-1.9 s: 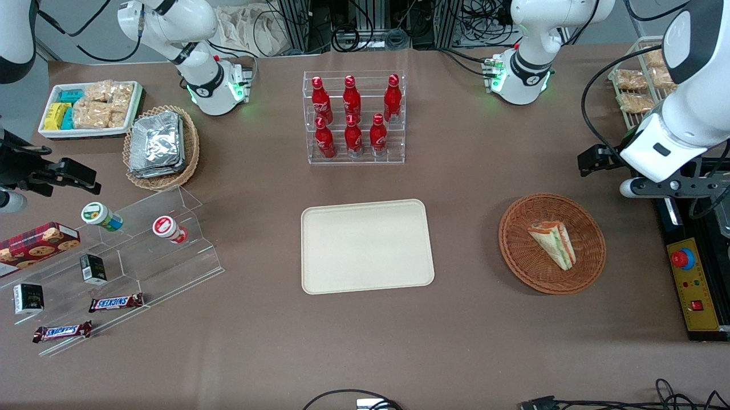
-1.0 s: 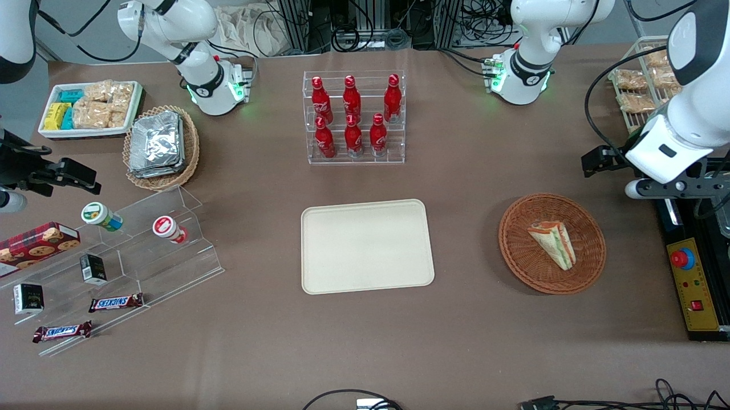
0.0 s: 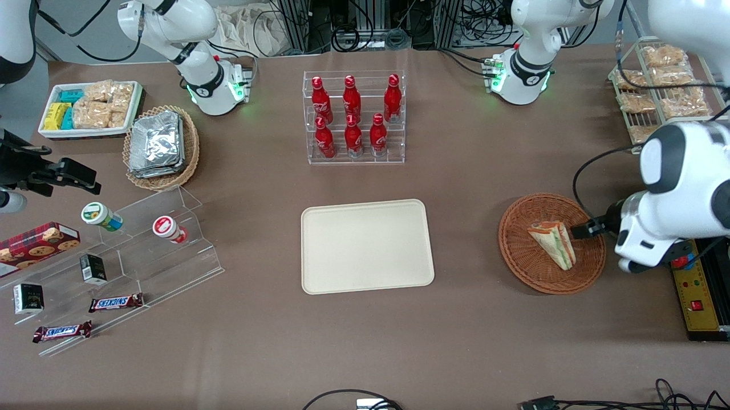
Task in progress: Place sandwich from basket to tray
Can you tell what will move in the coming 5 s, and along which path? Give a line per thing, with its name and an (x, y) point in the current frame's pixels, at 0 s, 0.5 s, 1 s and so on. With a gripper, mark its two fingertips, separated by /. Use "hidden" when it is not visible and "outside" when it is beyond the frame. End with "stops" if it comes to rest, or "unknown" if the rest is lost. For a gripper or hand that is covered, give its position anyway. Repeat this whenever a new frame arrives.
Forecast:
triangular sandwich: (553, 244) (553, 244) (553, 244) (553, 244) (557, 242) (555, 232) (492, 230) hidden hidden hidden (408, 239)
gripper: (575, 230)/(609, 216) (555, 251)/(584, 234) (540, 252)/(566, 237) (544, 247)/(564, 235) (552, 244)/(561, 238) (552, 235)/(564, 231) (489, 231)/(499, 230) (422, 226)/(431, 226) (409, 232)/(417, 232) (405, 235)/(420, 236) (402, 244)/(434, 242)

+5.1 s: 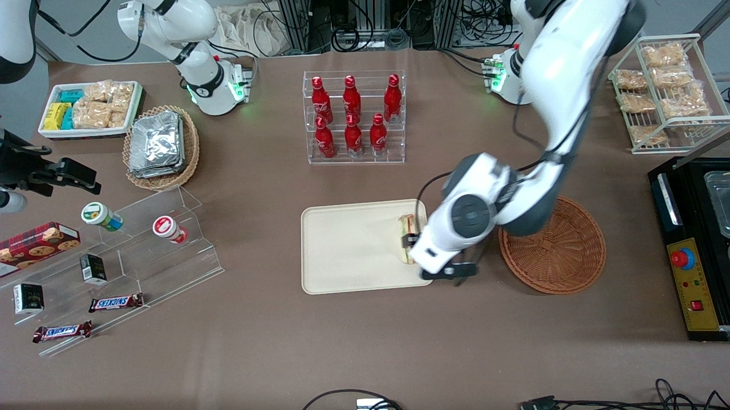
gripper: (413, 245)/(447, 241) (521, 203)/(564, 198) (607, 165)/(654, 161) (598, 165)/(643, 162) (588, 164)/(634, 162) (592, 163)/(639, 162) stops

